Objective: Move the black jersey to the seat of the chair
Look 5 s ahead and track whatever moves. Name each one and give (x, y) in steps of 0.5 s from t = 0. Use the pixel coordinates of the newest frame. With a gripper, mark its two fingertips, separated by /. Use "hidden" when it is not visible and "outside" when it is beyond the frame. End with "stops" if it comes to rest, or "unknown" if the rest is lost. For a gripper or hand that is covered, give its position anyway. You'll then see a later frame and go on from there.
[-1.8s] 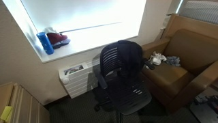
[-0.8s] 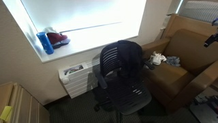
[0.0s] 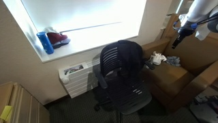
gripper: (179, 41)/(173, 47) (178, 41)/(172, 47) (160, 50)/(158, 55) (150, 48)/(147, 55) (152, 52)/(148, 58) (148, 53)/(144, 55) (145, 51)/(141, 54) (146, 54)/(141, 57) (146, 56)/(141, 59) (144, 58)/(141, 59) (142, 58)/(142, 58)

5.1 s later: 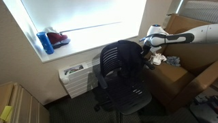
black jersey: (130, 58) (131, 58) (129, 52) (126, 43) (122, 33) (137, 32) (152, 31) (164, 30) (166, 32) (172, 40) (170, 53)
gripper: (142, 58)/(142, 58) (138, 46)/(138, 46) (135, 25)/(135, 25) (132, 3)/(132, 3) outside outside outside outside outside outside outside

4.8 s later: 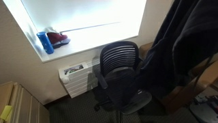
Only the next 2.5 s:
black jersey: (179, 50) (156, 58) (134, 67) (133, 79) (133, 84) (132, 87)
gripper: outside outside (149, 20)/(149, 20) (143, 53)/(143, 53) (143, 73)/(143, 74) (132, 71)/(131, 71)

